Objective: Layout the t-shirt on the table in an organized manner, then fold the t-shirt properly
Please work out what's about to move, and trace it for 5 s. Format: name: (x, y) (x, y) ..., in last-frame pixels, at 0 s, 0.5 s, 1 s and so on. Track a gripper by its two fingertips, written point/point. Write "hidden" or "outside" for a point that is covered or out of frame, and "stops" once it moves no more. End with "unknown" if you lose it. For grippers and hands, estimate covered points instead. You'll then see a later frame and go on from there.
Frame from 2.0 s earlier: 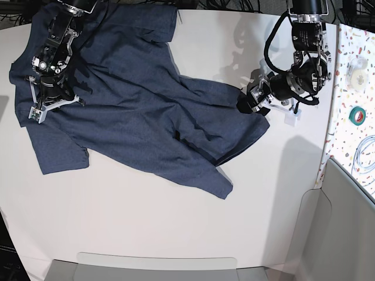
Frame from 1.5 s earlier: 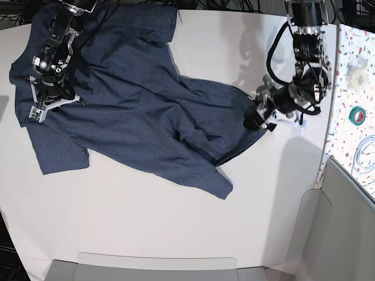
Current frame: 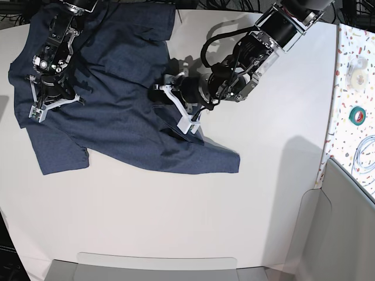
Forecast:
navy blue t-shirt: (109, 93) (108, 92) (108, 92) (108, 92) (108, 92) (108, 92) (108, 92) (108, 92) (108, 92) (119, 94) (132, 96)
robot's left gripper: (159, 93)/(149, 92) (156, 104)/(143, 99) (174, 102)/(166, 98) (169, 86)/(161, 82) (157, 95)/(148, 90) (166, 116)/(152, 110) (158, 100)/(145, 93) (154, 95)/(141, 88) (149, 95)/(148, 95) (210, 136)/(209, 136) (291, 129)/(291, 130)

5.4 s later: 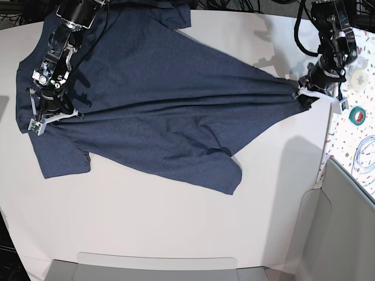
navy blue t-shirt: (142, 98) (145, 99) (145, 100) (145, 100) (145, 100) (146, 101) (148, 102) stops
robot's left gripper: (300, 103)/(299, 103) (306, 84)/(304, 85) (298, 82)/(294, 87) (253, 139)/(250, 138) (189, 160)/(186, 159) (213, 182)/(210, 182) (226, 189)/(222, 189) (202, 198)/(195, 197) (227, 210)/(219, 212) (256, 159)/(249, 159) (267, 127)/(260, 128)
robot's right gripper: (61, 114)/(61, 114) (65, 123)/(65, 123) (65, 130)/(61, 128) (50, 127)/(48, 126) (84, 72)/(84, 72) (86, 61)/(86, 61) (87, 67)/(87, 67) (86, 78)/(86, 78) (70, 117)/(70, 117) (49, 100)/(49, 100) (50, 102)/(50, 102)

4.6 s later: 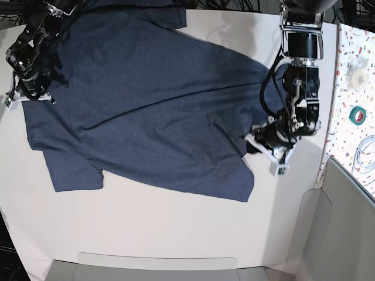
navy blue t-shirt: (150, 104) (150, 104) (148, 104) (149, 104) (152, 104) (157, 106) (159, 106) (159, 107) (158, 111) (154, 119) (154, 121)
robot's left gripper: (254, 152)/(247, 153) (273, 123)/(267, 123) (297, 113)/(292, 115) (256, 114)/(251, 116) (279, 112)/(276, 114) (281, 96)/(278, 98) (262, 112)/(256, 112) (237, 155)/(232, 156) (250, 151)/(246, 152) (256, 167)/(252, 168) (265, 191)/(253, 195)
robot's right gripper: (47, 94)/(47, 94) (48, 105)/(48, 105) (42, 110)/(42, 109) (44, 110)/(44, 110) (46, 111)/(46, 111) (51, 130)/(51, 130) (40, 151)/(40, 151) (49, 125)/(49, 125) (56, 126)/(56, 126) (60, 163)/(60, 163) (50, 170)/(45, 165)

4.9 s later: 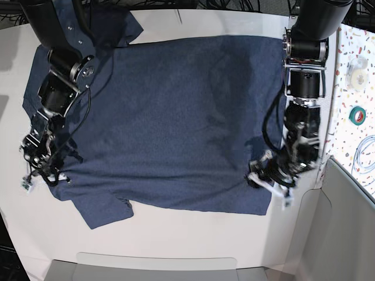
robot's left gripper: (257, 178)/(245, 180) (317, 139)/(307, 145) (338, 65)/(333, 73) (335, 61)/(331, 69) (336, 61)/(332, 69) (316, 51)/(315, 60) (295, 48)/(293, 55) (289, 38)/(286, 45) (274, 36)/(272, 40) (276, 35)/(273, 41) (293, 34)/(289, 40)
robot's right gripper: (59, 169)/(56, 166) (13, 121)/(10, 114) (34, 33)/(34, 27) (49, 40)/(48, 35) (68, 46)/(68, 44) (70, 48)/(70, 48) stops

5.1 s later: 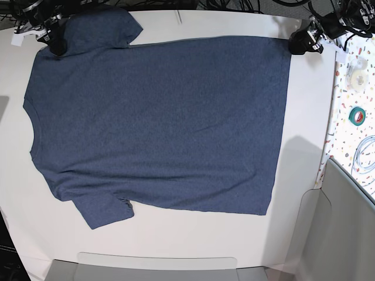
navy blue t-shirt: (154, 121) (154, 121) (154, 121) (154, 120) (154, 129) (155, 138) (156, 143) stops
robot's left gripper: (290, 34)/(286, 40) (280, 38)/(276, 44) (273, 38)/(273, 38) (274, 43)/(274, 43) (279, 90)/(279, 90) (286, 102)/(286, 103) (290, 110)/(290, 111) (284, 108)/(284, 108) (288, 103)/(283, 112) (306, 112)/(304, 121) (304, 96)/(302, 105)
robot's right gripper: (70, 47)/(70, 47) (72, 48)/(72, 48) (72, 48)/(72, 48) (71, 40)/(71, 40) (69, 71)/(69, 70) (68, 99)/(68, 99) (65, 116)/(65, 116) (77, 118)/(77, 118) (81, 118)/(76, 113) (77, 121)/(66, 113) (86, 80)/(77, 72)

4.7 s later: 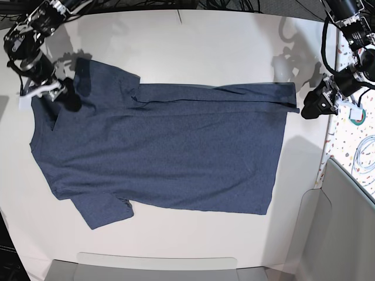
robot's left gripper: (306, 105)/(304, 115) (304, 97)/(302, 106) (304, 95)/(302, 104) (304, 95)/(302, 104) (304, 96)/(301, 105) (304, 96)/(302, 105) (303, 95)/(301, 104) (303, 91)/(300, 100) (301, 89)/(298, 98) (300, 85)/(298, 94) (299, 84)/(296, 94)
robot's right gripper: (81, 107)/(71, 100) (84, 78)/(77, 69) (89, 82)/(82, 73) (106, 76)/(103, 74) (112, 128)/(111, 128) (128, 150)/(127, 149) (125, 152)/(113, 143) (54, 90)/(50, 78) (45, 106)/(46, 97) (38, 111)/(42, 100) (40, 102)/(46, 89)

